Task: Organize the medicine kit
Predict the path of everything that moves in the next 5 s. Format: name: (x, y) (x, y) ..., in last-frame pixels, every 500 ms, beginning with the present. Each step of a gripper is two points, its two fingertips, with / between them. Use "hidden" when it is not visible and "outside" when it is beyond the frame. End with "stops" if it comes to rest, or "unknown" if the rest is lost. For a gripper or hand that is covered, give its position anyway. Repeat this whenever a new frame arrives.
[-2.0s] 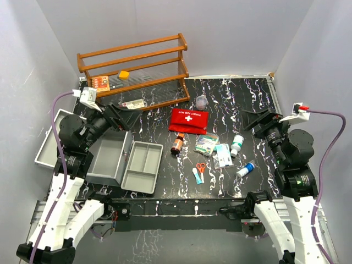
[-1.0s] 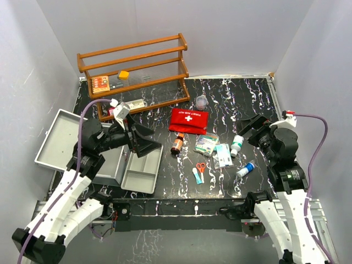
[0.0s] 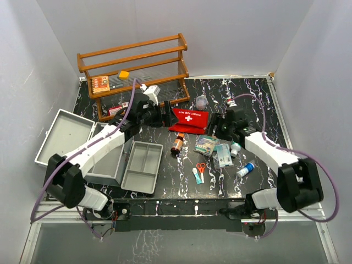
red first aid pouch: (189, 121) (189, 121) (189, 121) (189, 120) (189, 120) (188, 119) (185, 118) (186, 129) (188, 139) (183, 137) (180, 139)
clear packet of bandages: (206, 144) (205, 145) (205, 146) (205, 146) (205, 147) (204, 147) (203, 146) (202, 148) (199, 153) (197, 155) (196, 155)
robot's left gripper: (163, 120)/(178, 120) (143, 124)/(161, 120) (136, 119)/(153, 114) (135, 119)/(153, 114) (135, 120)/(154, 115) (136, 120)/(155, 116) (138, 121)/(156, 117) (157, 131)/(172, 129) (166, 140)/(179, 137) (172, 140)/(178, 138) (174, 142)/(175, 142)
robot's right gripper: (205, 132)/(217, 135) (192, 125)/(201, 120) (189, 127)/(195, 120) (191, 125)/(195, 119) (192, 123)/(194, 121) (192, 118)/(193, 117) (192, 111)/(193, 111) (195, 131)/(196, 131) (193, 142)/(195, 142) (188, 140)/(189, 141) (186, 140)/(187, 141)

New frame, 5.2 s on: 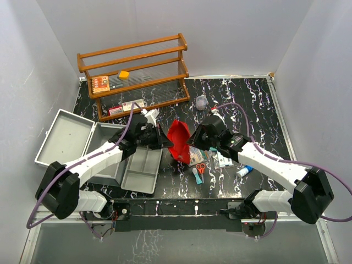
red first aid pouch: (179, 141) (175, 143) (174, 144) (173, 143) (171, 141) (171, 141) (172, 142) (176, 142) (181, 140) (185, 138) (185, 140)
clear packet of bandages: (196, 155) (195, 155) (194, 155) (194, 155) (194, 155) (195, 154) (196, 152) (197, 140) (191, 131) (183, 128) (181, 129)
robot's left gripper: (173, 144)/(173, 144) (169, 145)/(170, 145) (168, 146)/(169, 146) (168, 145)/(168, 145) (166, 144)/(167, 144) (166, 144)/(167, 144) (167, 144)/(168, 144) (172, 147)/(173, 147) (179, 139)/(179, 139) (181, 139)/(182, 139) (182, 139)/(182, 139)
robot's right gripper: (187, 142)/(189, 143) (184, 144)/(194, 147) (192, 150)/(206, 152) (192, 155)/(205, 154) (193, 157)/(205, 156) (194, 156)/(197, 156) (195, 153)/(197, 153) (200, 145)/(201, 145) (186, 136)/(187, 136) (179, 131)/(179, 131) (179, 131)/(182, 133)

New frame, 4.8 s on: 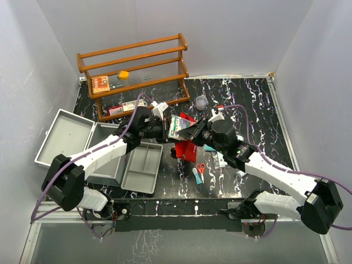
red first aid pouch: (186, 138) (184, 143) (182, 144) (181, 143) (180, 143) (180, 142) (180, 142) (179, 140) stops
clear packet of bandages: (181, 128) (180, 129) (180, 129) (180, 130) (179, 131) (179, 131) (179, 131) (179, 134) (180, 138) (181, 141) (181, 141)
robot's right gripper: (179, 131)/(180, 132) (179, 132)/(182, 135) (180, 135)/(183, 137) (181, 133)/(183, 134) (180, 126)/(185, 128) (185, 120)/(194, 122) (185, 127)/(189, 127) (182, 131)/(183, 131) (182, 134)/(187, 135) (183, 142)/(190, 140) (181, 143)/(183, 143)

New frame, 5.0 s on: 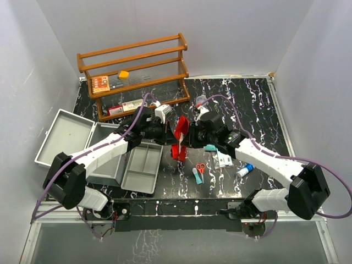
red first aid pouch: (180, 138) (180, 139) (182, 142) (183, 144) (182, 147) (183, 147) (183, 147) (183, 147) (183, 145) stops
clear packet of bandages: (181, 141) (180, 142) hidden hidden (182, 150) (182, 150) (182, 150) (182, 150) (183, 148) hidden hidden
white and blue sachet: (224, 155) (224, 155) (224, 155) (224, 155) (224, 155) (224, 155) (223, 154) (222, 153) (213, 147) (203, 141) (196, 139)
robot's right gripper: (181, 143)/(183, 143) (182, 143)/(184, 143) (195, 131)/(201, 132) (212, 143)/(225, 146) (218, 153)/(229, 155) (217, 154)/(226, 155) (216, 153)/(223, 154) (218, 152)/(220, 152) (212, 146)/(213, 146) (188, 130)/(189, 131) (184, 128)/(185, 128)

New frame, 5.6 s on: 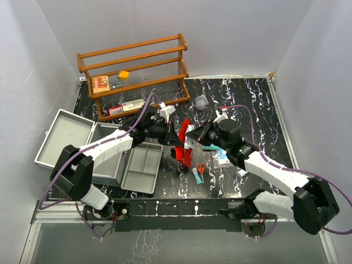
white and blue sachet: (189, 137) (186, 137) (185, 135) (188, 138) (188, 144) (187, 145) (186, 146) (185, 148) (184, 149) stops
robot's right gripper: (187, 133)/(187, 134) (184, 133)/(184, 134) (182, 129)/(183, 130) (187, 135)/(188, 135) (191, 140)/(191, 140) (191, 135)/(192, 136) (187, 136)/(191, 138) (202, 128)/(210, 130) (209, 139)/(219, 140) (211, 137)/(220, 137) (211, 141)/(220, 141)

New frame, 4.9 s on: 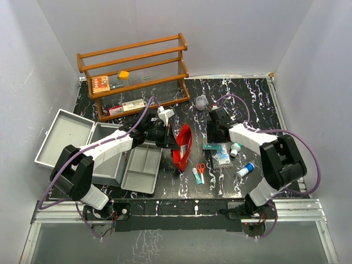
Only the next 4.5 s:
small teal packet: (211, 143) (210, 143) (208, 142) (203, 139) (199, 135) (192, 133) (179, 140) (180, 140) (184, 145) (184, 146)
robot's right gripper: (210, 141)/(218, 141) (210, 140)/(216, 140) (209, 141)/(214, 141) (210, 138)/(213, 138) (209, 130)/(211, 130) (195, 128)/(196, 129) (181, 137)/(183, 137) (181, 136)/(183, 137) (186, 137)/(190, 139) (185, 136)/(189, 137)

